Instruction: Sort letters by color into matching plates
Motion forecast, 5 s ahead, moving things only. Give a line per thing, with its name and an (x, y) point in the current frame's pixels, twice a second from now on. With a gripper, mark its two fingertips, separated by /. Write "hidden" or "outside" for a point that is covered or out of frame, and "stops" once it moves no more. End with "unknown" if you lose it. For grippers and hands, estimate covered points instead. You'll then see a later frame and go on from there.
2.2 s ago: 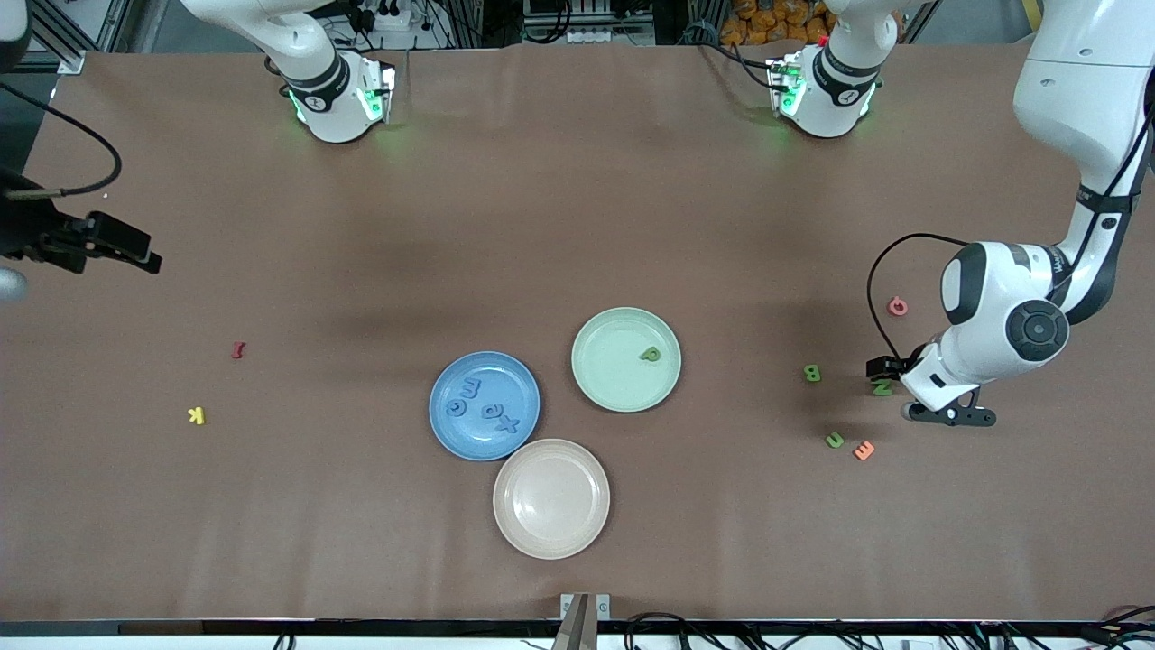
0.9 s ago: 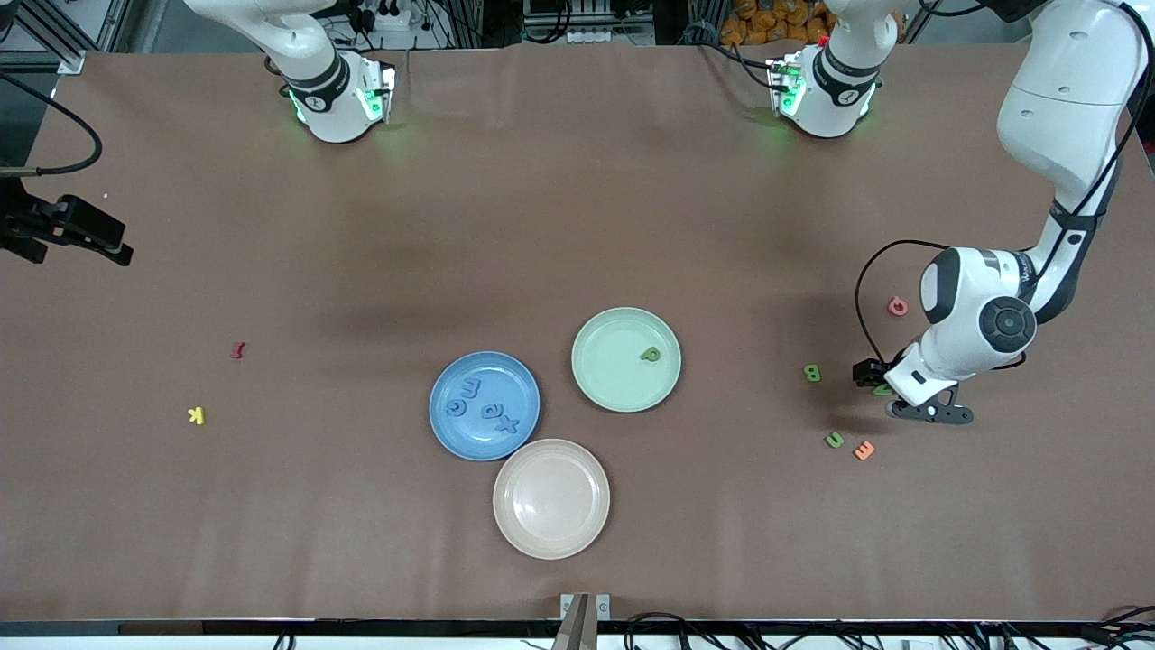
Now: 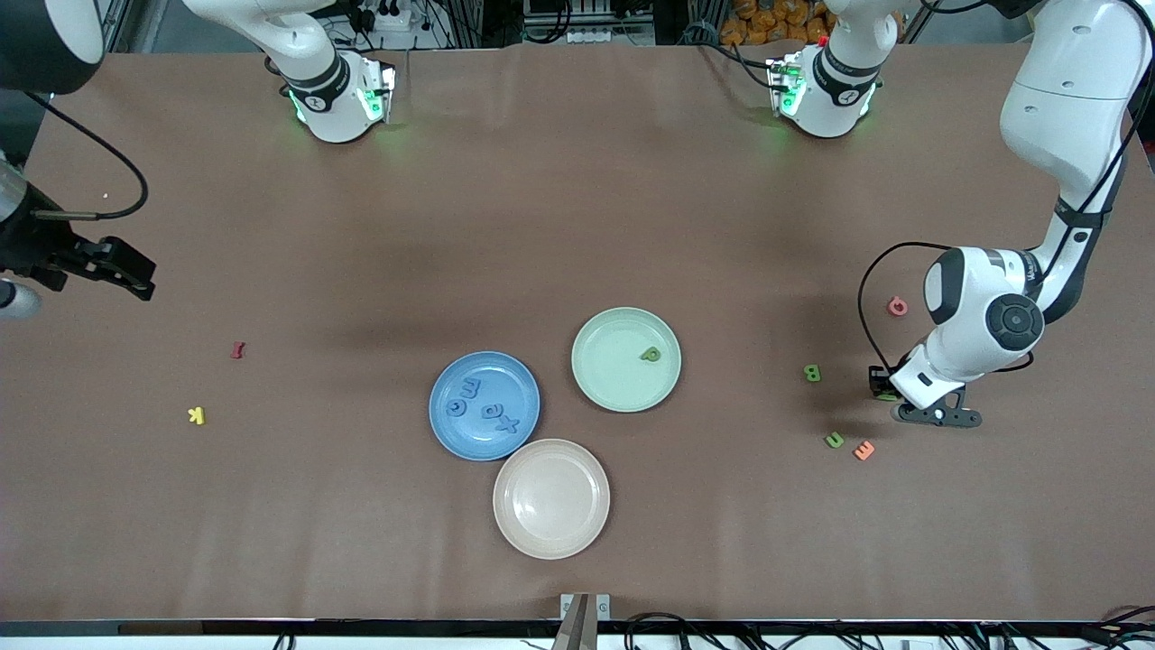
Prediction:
green letter N: (886, 395) (865, 409) (780, 398) hidden hidden hidden hidden (633, 356) stops
robot's left gripper: (878, 393)/(896, 395) (854, 408)/(873, 408) (776, 399)/(795, 397) (709, 379)/(727, 376) (654, 363)/(671, 359) (633, 353)/(650, 349) (617, 353)/(652, 345) (660, 380)/(706, 366) (711, 386)/(757, 371) (753, 367)/(800, 353) (780, 369)/(827, 358)
robot's right gripper: (65, 284)/(145, 293) (27, 283)/(107, 296) (28, 285)/(108, 298) (23, 285)/(101, 297) (20, 285)/(96, 297) (15, 284)/(92, 295) (18, 284)/(95, 295) (27, 285)/(103, 295) (44, 287)/(117, 294) (60, 286)/(132, 290) (70, 286)/(142, 289)

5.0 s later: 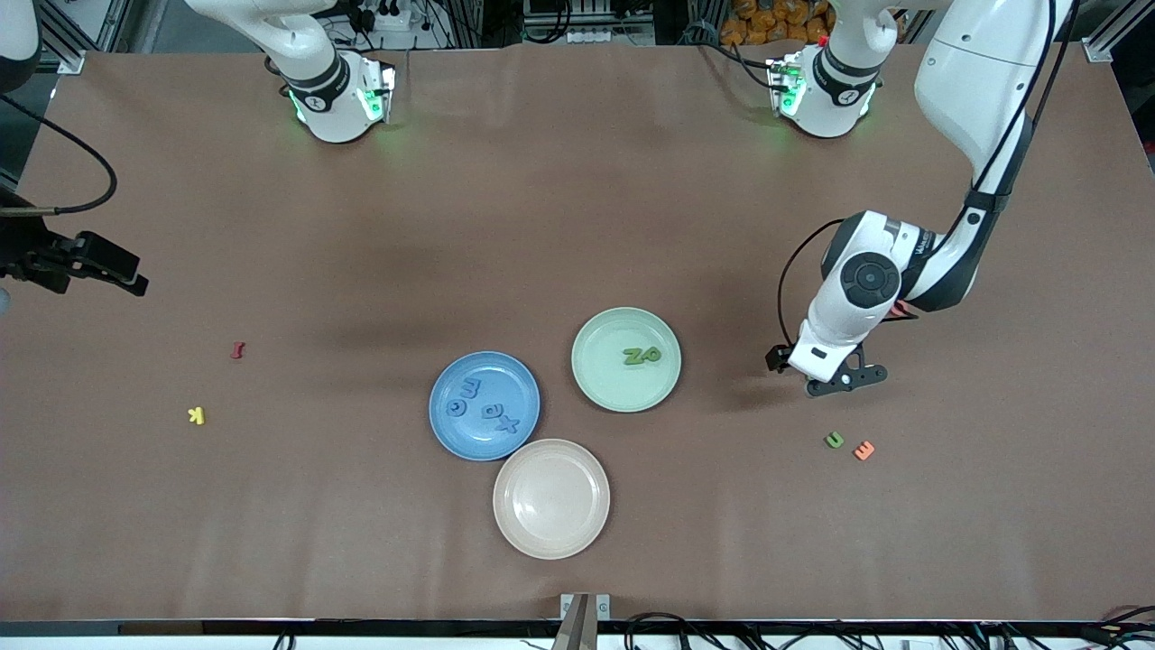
green letter B: hidden (812, 374) (812, 374) (818, 377) (810, 382) (767, 384) (693, 370) (630, 357) (604, 358) (592, 359) (592, 359)
robot's left gripper: (780, 369)/(826, 358) (795, 370)/(841, 362) (790, 372)/(835, 365) (807, 376)/(824, 373) (801, 381)/(816, 378) (756, 386)/(770, 383) (682, 371)/(695, 367) (610, 351)/(624, 347) (614, 360)/(653, 348) (702, 406)/(748, 389) (787, 422)/(837, 414)
robot's right gripper: (70, 286)/(142, 289) (70, 287)/(142, 289) (69, 288)/(140, 291) (69, 288)/(141, 291) (73, 290)/(144, 292) (84, 295)/(156, 296) stops

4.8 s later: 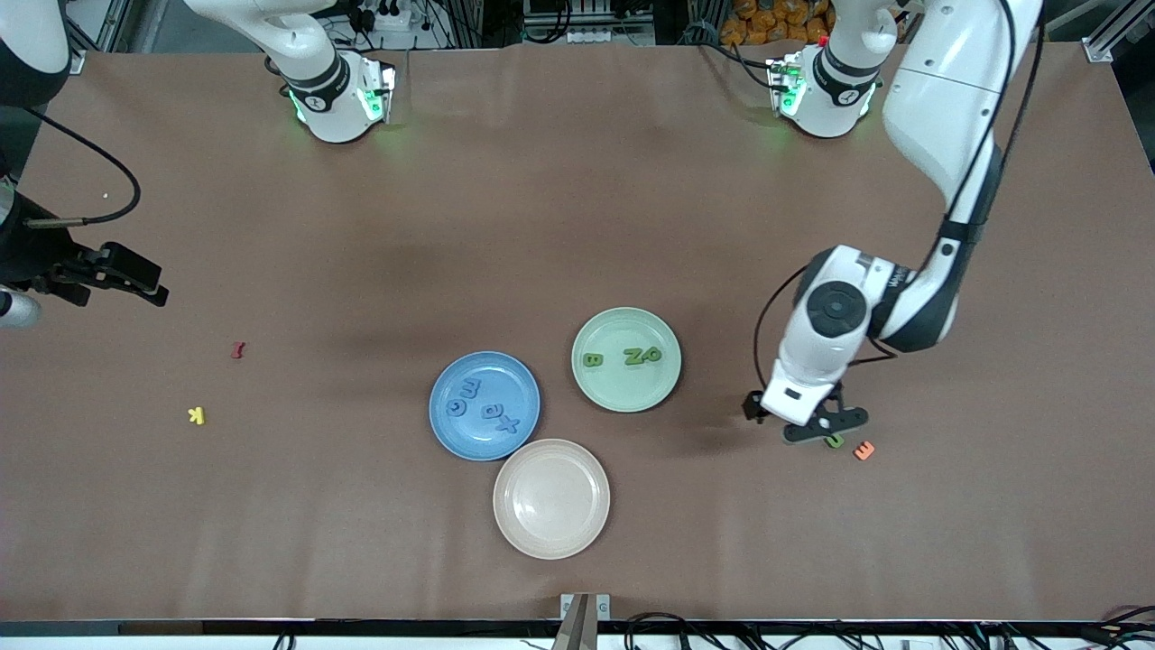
robot's left gripper: (761, 420)/(810, 408) (799, 424)/(846, 413) (817, 431)/(860, 411) (838, 442)/(872, 412) (834, 449)/(866, 417) (823, 449)/(855, 418) (829, 447)/(845, 432) (832, 445)/(841, 437) (778, 443)/(787, 434) (694, 418)/(704, 408) (629, 382)/(640, 374)

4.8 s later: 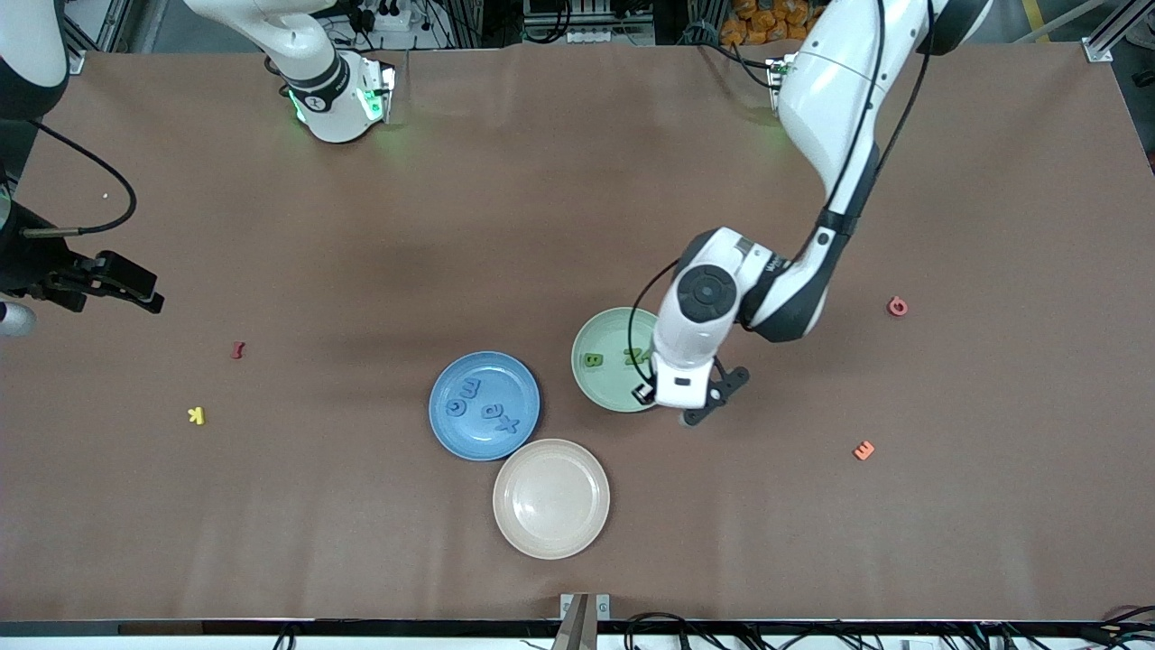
robot's left gripper: (651, 395)/(662, 387) (605, 364)/(621, 354) (644, 383)/(687, 358) (766, 394)/(816, 372) (850, 338)/(906, 326) (860, 284)/(918, 277) (896, 288)/(957, 281) (976, 272)/(1047, 267) (996, 263)/(1068, 260) (1000, 255)/(1074, 255) (1004, 254)/(1079, 254)
robot's right gripper: (86, 305)/(157, 306) (86, 305)/(157, 307) (87, 309)/(158, 311) (90, 307)/(161, 308) (142, 308)/(211, 308) (295, 348)/(358, 353) (403, 374)/(461, 376) (463, 382)/(517, 379) (497, 391)/(547, 384) (512, 390)/(559, 379) (519, 394)/(548, 386)

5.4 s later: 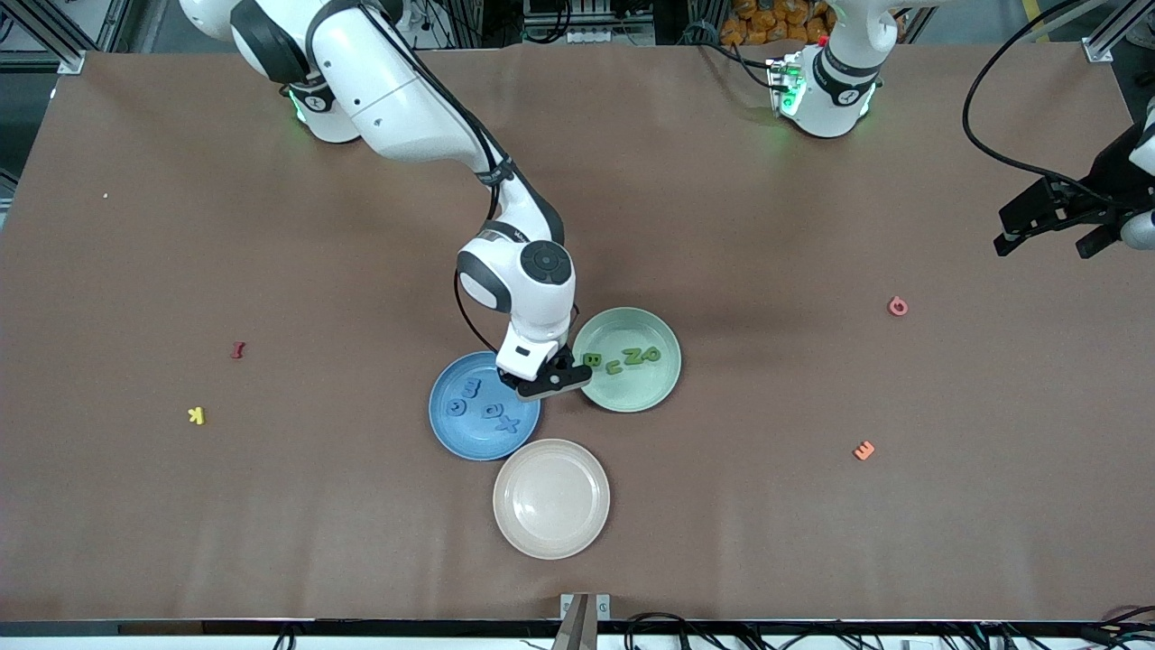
robot's left gripper: (1000, 251)/(1075, 253) (1010, 260)/(1085, 260) (1030, 263)/(1106, 261) (1030, 262)/(1105, 260) (1026, 261)/(1101, 259) (1020, 264)/(1094, 262) (1013, 264)/(1087, 263) (1006, 263)/(1081, 264) stops
robot's right gripper: (527, 392)/(540, 388) (531, 392)/(537, 391) (523, 396)/(544, 390) (499, 410)/(547, 398) (442, 437)/(496, 422) (322, 434)/(382, 412) (182, 416)/(250, 392) (90, 374)/(160, 358) (43, 308)/(115, 303) (35, 273)/(106, 275) (41, 273)/(111, 276)

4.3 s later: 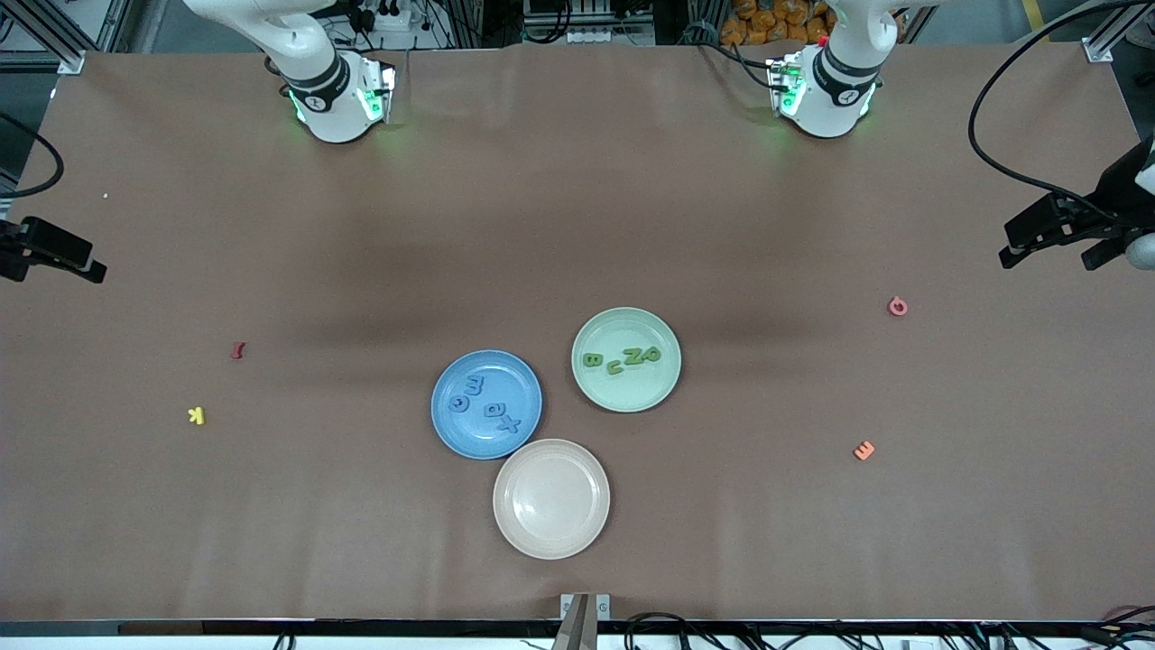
robot's right gripper: (29, 275)/(101, 276) (40, 273)/(110, 276) (42, 274)/(111, 276) (42, 274)/(112, 277) (49, 282)/(118, 284) (50, 274)/(120, 276) (47, 271)/(117, 272) (47, 269)/(117, 271) (47, 269)/(117, 271) (47, 269)/(117, 271) (65, 272)/(135, 273)

